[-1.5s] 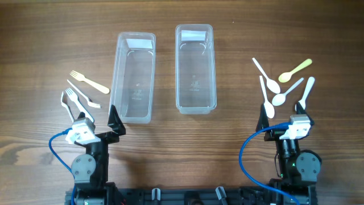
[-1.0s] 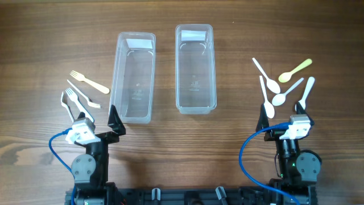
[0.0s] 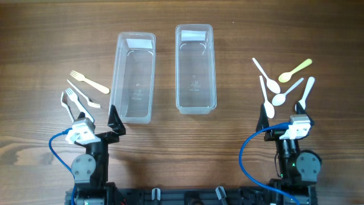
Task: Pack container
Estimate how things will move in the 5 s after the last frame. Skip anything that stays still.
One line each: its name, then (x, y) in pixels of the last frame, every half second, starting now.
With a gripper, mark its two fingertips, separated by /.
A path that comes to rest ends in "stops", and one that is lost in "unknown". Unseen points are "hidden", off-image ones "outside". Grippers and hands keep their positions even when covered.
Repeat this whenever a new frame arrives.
white plastic spoon: (267, 98) (267, 98) (267, 98) (267, 98) (267, 98) (265, 99) (240, 88) (205, 69) (198, 74) (191, 79) (187, 82)
robot's right gripper: (263, 104)/(296, 103) (264, 104)/(295, 103) (268, 71)/(300, 72) (263, 88)/(276, 87) (258, 99)/(270, 98) (262, 100)/(265, 100) (245, 82)/(245, 82) (192, 68)/(194, 68) (225, 59)/(251, 55) (261, 70)/(283, 62) (259, 85)/(277, 78)

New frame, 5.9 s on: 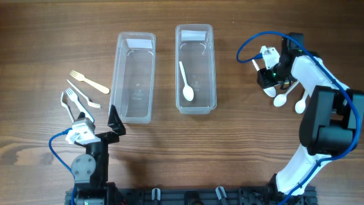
white plastic spoon: (264, 79) (264, 82) (226, 56) (202, 75) (196, 84) stops
white plastic spoon: (287, 92) (287, 92) (287, 92) (287, 92) (287, 92) (287, 92) (287, 92) (285, 87) (282, 77) (235, 64) (216, 82)
robot's right gripper: (259, 82)/(267, 79) (262, 84)/(262, 84) (226, 51)/(226, 51) (186, 68)/(200, 66) (261, 60)/(288, 72) (286, 79)/(300, 96) (286, 82)/(298, 98) (285, 89)/(289, 95) (288, 95)/(288, 96) (230, 63)/(230, 63) (197, 69)/(215, 69)

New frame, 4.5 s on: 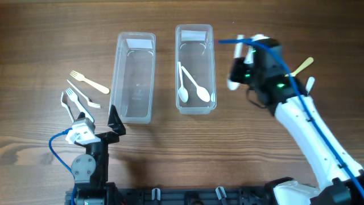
white plastic spoon: (236, 63) (217, 81) (206, 91) stops
wide-handled white spoon: (305, 95) (305, 95) (305, 95) (305, 95) (305, 95) (305, 95) (304, 96) (271, 66) (209, 79) (196, 82) (196, 81)
robot's right gripper: (235, 63)/(236, 63) (199, 69)/(214, 69) (272, 72)/(294, 82) (308, 82)/(325, 94) (296, 93)/(312, 104) (297, 89)/(311, 99) (300, 97)/(301, 97) (274, 65)/(275, 66) (200, 68)/(203, 68) (247, 44)/(265, 52) (298, 50)/(310, 67)

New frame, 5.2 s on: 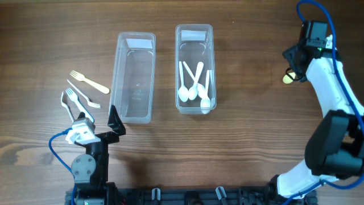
wide-handled white spoon: (196, 81) (196, 81) (196, 81) (196, 81) (196, 81) (197, 80) (200, 79) (202, 77) stops
yellow plastic spoon: (297, 71) (298, 72) (298, 73) (299, 62) (249, 58) (202, 69) (197, 79) (192, 88) stops
robot's left gripper: (83, 112)/(112, 106) (83, 112)/(112, 106) (83, 112)/(112, 106) (83, 112)/(112, 106) (83, 112)/(112, 106) (83, 112)/(112, 106) (83, 112)/(112, 106) (83, 112)/(112, 106) (88, 110)/(116, 106) (38, 88)/(75, 72) (59, 95)/(86, 77)
robot's right gripper: (294, 55)/(304, 70) (295, 66)/(304, 80) (295, 73)/(299, 78) (300, 72)/(301, 74) (230, 54)/(232, 55) (188, 71)/(208, 72) (256, 48)/(289, 52) (261, 48)/(294, 51) stops

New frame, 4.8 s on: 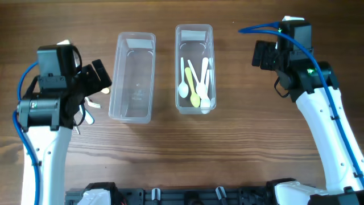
white plastic fork: (69, 112) (69, 112) (69, 112) (69, 112) (70, 115) (68, 116) (107, 100) (138, 88) stops
robot's left gripper: (69, 83)/(101, 70) (48, 113)/(65, 94) (58, 119)/(71, 105) (60, 113)/(71, 103) (64, 117)/(74, 107) (67, 114)/(67, 114) (98, 62)/(99, 62) (109, 58)/(124, 58) (58, 99)/(79, 82) (65, 111)/(83, 95) (64, 114)/(80, 98)

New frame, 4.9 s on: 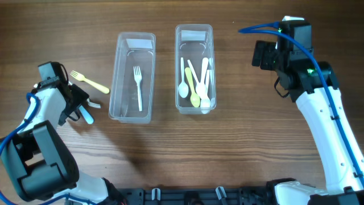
light blue plastic fork: (80, 106) (79, 108) (78, 110) (72, 83) (121, 83) (142, 82) (143, 82) (143, 82) (143, 83) stops
white plastic fork: (84, 95) (84, 95) (84, 95) (84, 95) hidden (84, 95) (83, 96) (78, 89) (83, 80) (108, 78) (133, 77)
robot's left gripper: (64, 116)/(80, 99) (68, 114)/(83, 100) (76, 108)/(77, 107) (69, 79)/(70, 79) (131, 70)/(133, 70) (94, 66)/(110, 61) (76, 103)/(87, 90) (87, 102)/(87, 102) (86, 65)/(86, 65) (124, 67)/(134, 69) (88, 66)/(107, 57)

